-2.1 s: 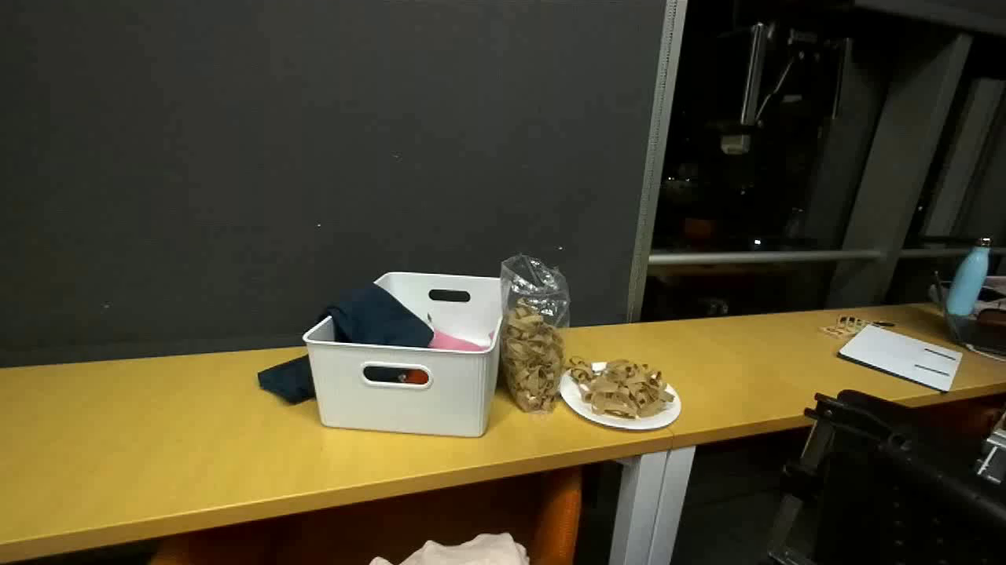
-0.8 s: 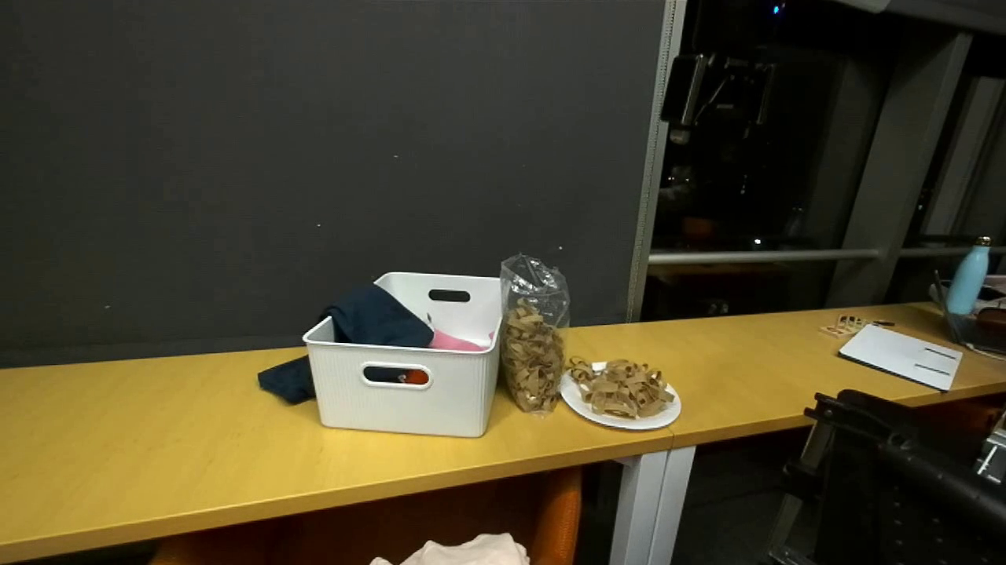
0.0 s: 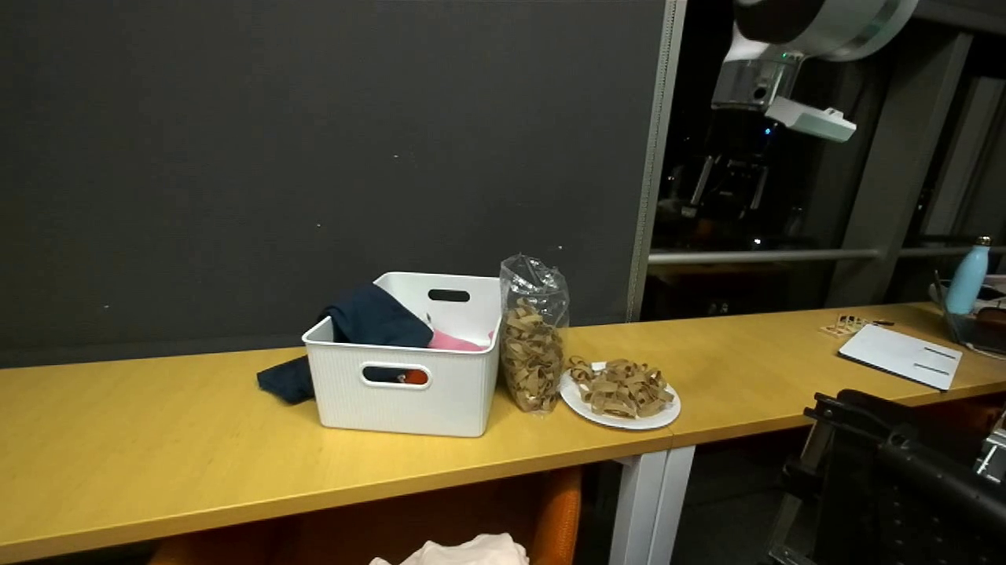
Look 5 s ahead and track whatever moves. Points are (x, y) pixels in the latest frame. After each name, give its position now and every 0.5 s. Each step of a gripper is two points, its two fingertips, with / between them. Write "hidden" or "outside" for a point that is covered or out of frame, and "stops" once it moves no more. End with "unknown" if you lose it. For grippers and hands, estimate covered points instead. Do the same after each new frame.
bunch of tan rubber bands: (629, 386) (629, 386) (629, 386) (629, 386) (629, 386) (630, 389) (629, 386) (614, 354) (587, 277) (561, 241) (536, 243)
gripper: (727, 234)/(692, 234) (708, 288)/(676, 295) (688, 328)/(660, 342) (675, 344)/(649, 361) (666, 365)/(641, 383) (654, 376)/(632, 393) (639, 380)/(630, 386) (620, 360)/(618, 361) (589, 273)/(587, 274) (555, 214)/(553, 215) (529, 236)/(526, 236)

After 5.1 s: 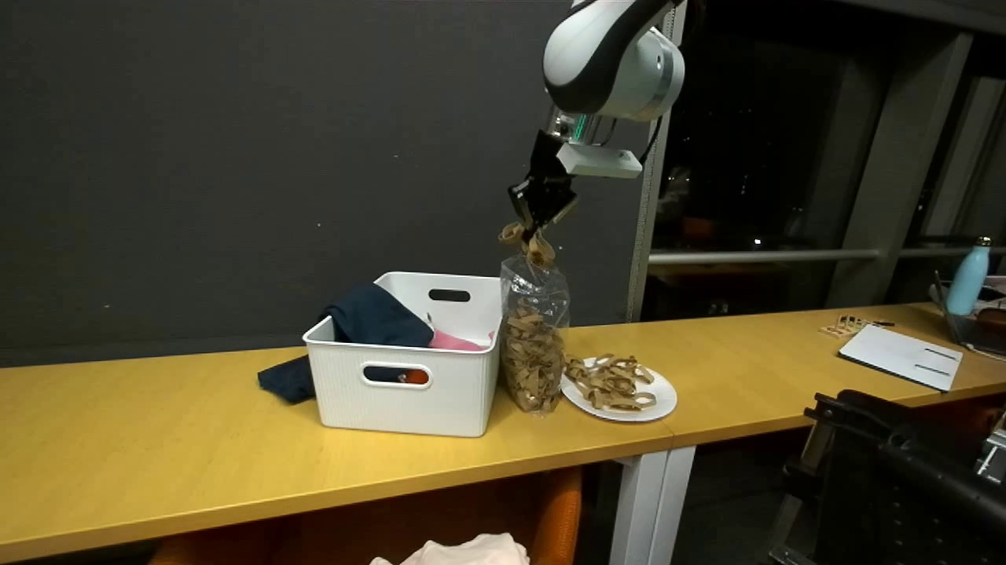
bunch of tan rubber bands: (530, 243) (546, 263) (539, 265) (529, 259) (529, 270) (532, 305) (533, 322) stops
gripper: (533, 241)/(530, 242) (556, 265)/(554, 265) (538, 259)/(535, 259) (533, 256)/(531, 256) (534, 262)/(531, 263) (543, 260)/(524, 263) (565, 237)/(529, 241) (641, 232)/(601, 236) (702, 288)/(660, 295) (692, 324)/(653, 332) (670, 339)/(633, 349)

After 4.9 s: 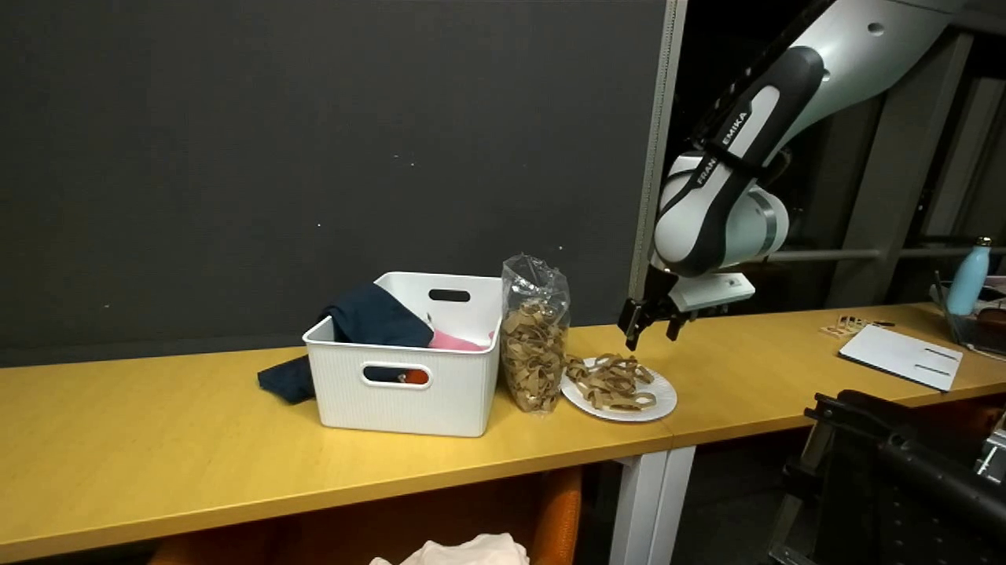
bunch of tan rubber bands: (607, 380) (607, 380) (607, 380) (607, 381) (607, 383) (609, 384) (610, 385) (605, 357) (594, 314) (574, 280) (554, 252)
gripper: (670, 339)/(633, 348) (658, 353)/(622, 361) (644, 367)/(608, 375) (634, 374)/(598, 383) (631, 376)/(595, 384) (622, 382)/(597, 387) (612, 388)/(607, 389) (604, 365)/(602, 366) (593, 306)/(590, 306) (577, 258)/(574, 259) (551, 248)/(549, 248)

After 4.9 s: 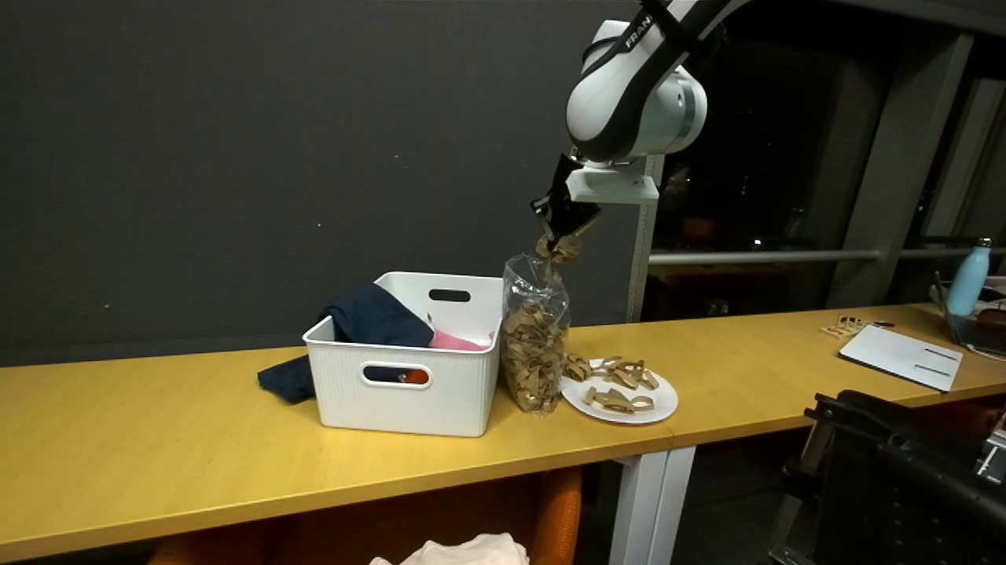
bunch of tan rubber bands: (556, 251) (542, 258) (538, 290) (538, 314) stops
bunch of tan rubber bands: (632, 377) (632, 377) (632, 377) (632, 377) (632, 377) (632, 377) (632, 377) (631, 376) (622, 372) (609, 371) (601, 356)
gripper: (555, 249)/(552, 250) (541, 253)/(538, 253) (545, 266)/(525, 267) (573, 249)/(532, 252) (648, 278)/(606, 285) (685, 320)/(644, 329) (660, 359)/(621, 367) (646, 369)/(609, 378) (626, 372)/(606, 377) (610, 373)/(607, 374) (600, 373)/(597, 374)

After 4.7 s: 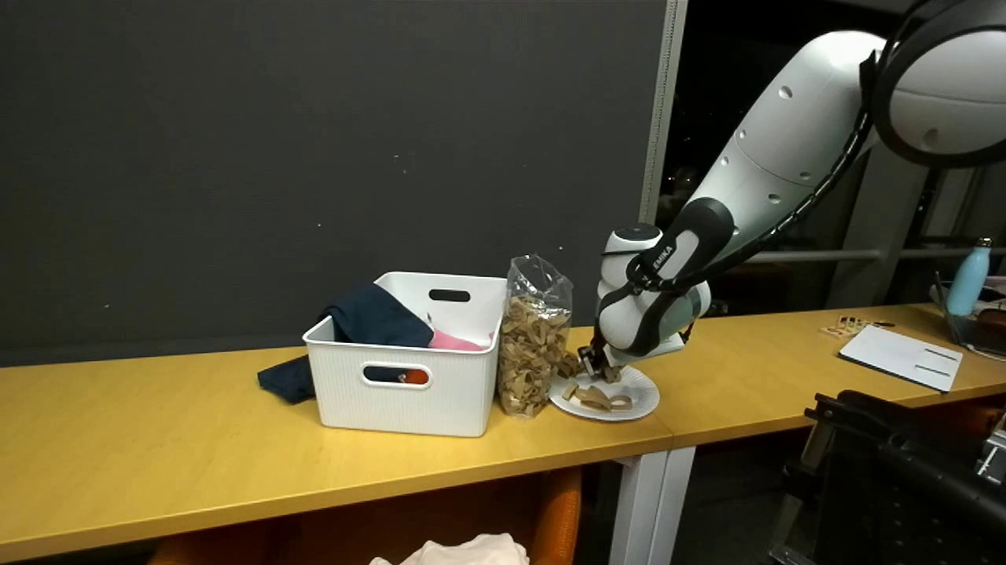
bunch of tan rubber bands: (604, 372) (599, 341) (593, 306) (582, 269) (574, 279) (567, 289) (556, 309) (552, 319) stops
gripper: (605, 376)/(602, 377) (597, 355)/(594, 356) (592, 306)/(589, 306) (578, 252)/(574, 253) (558, 249)/(554, 250) (557, 262)/(545, 264) (571, 249)/(535, 255) (592, 239)/(550, 246) (675, 249)/(632, 258) (704, 289)/(665, 301) (666, 321)/(630, 335)

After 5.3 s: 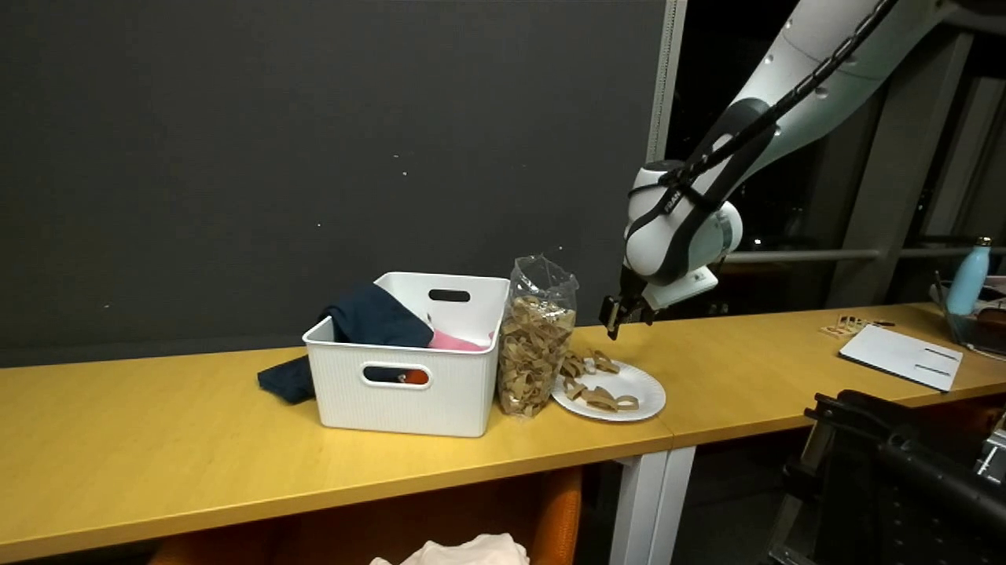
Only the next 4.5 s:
bunch of tan rubber bands: (572, 366) (572, 366) (572, 366) (573, 367) (574, 368) (574, 369) (571, 363) (573, 327) (575, 285) (577, 246)
gripper: (647, 324)/(615, 337) (624, 337)/(594, 352) (603, 337)/(574, 353) (597, 351)/(568, 367) (592, 358)/(573, 369) (583, 367)/(581, 368) (577, 361)/(576, 361) (588, 335)/(587, 336) (596, 292)/(594, 293) (578, 246)/(576, 246)

